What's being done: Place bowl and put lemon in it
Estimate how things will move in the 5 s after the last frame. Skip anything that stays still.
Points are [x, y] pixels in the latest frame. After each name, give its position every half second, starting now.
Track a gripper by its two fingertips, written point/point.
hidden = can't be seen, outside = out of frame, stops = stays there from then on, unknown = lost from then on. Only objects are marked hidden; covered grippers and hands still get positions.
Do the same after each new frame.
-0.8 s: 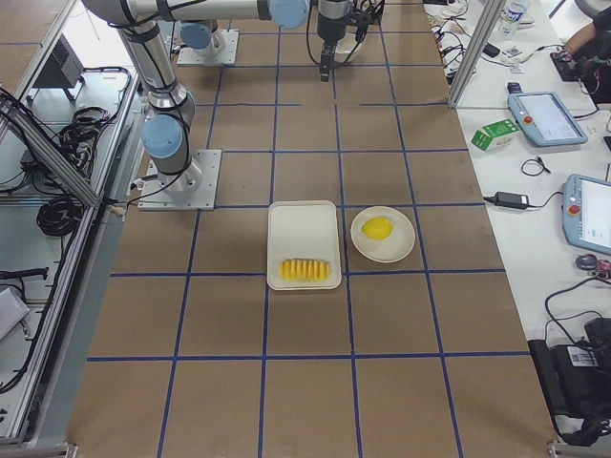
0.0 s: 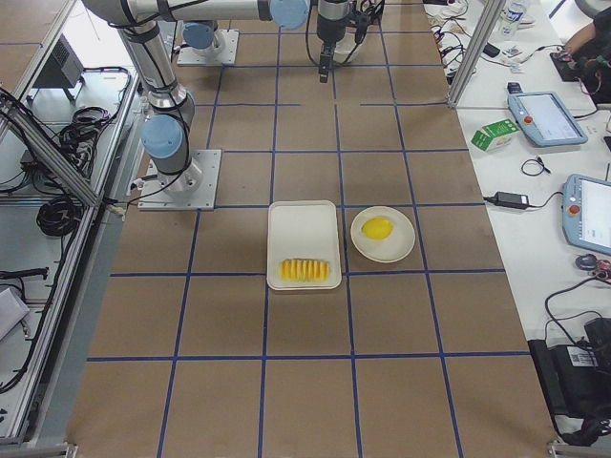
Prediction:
white bowl: [344, 48] hidden hidden [344, 48] [344, 48] [344, 54] [344, 60] [344, 67] hidden hidden hidden
yellow lemon: [377, 228] [377, 228] [377, 228] [377, 228] [377, 228] [376, 228] [374, 227] [372, 227] [366, 203] [360, 173] [355, 139]
left gripper: outside outside outside [343, 45]/[343, 40] [343, 45]/[343, 41] [342, 50]/[342, 46] [342, 56]/[342, 52] [342, 62]/[342, 58] [340, 72]/[340, 68] [339, 84]/[339, 80] outside
right gripper: [323, 82]/[324, 77] [335, 103]/[336, 97] [354, 152]/[354, 145] [374, 206]/[373, 197] [384, 228]/[382, 218] [384, 232]/[382, 222] [382, 234]/[380, 223] [380, 235]/[378, 224] [374, 211]/[373, 200] [366, 181]/[366, 170] [361, 146]/[361, 136]

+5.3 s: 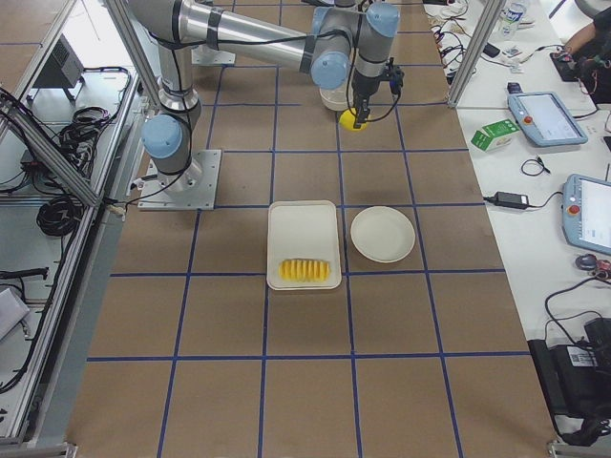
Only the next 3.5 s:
yellow lemon: [353, 120] [347, 96] [341, 74] [339, 82] [337, 89] [337, 94] stops
right gripper: [359, 127]/[359, 117] [350, 102]/[350, 93] [342, 80]/[342, 71] [340, 87]/[341, 79] [339, 95]/[339, 86] [339, 98]/[340, 90] [342, 96]/[342, 88] [344, 93]/[344, 85]

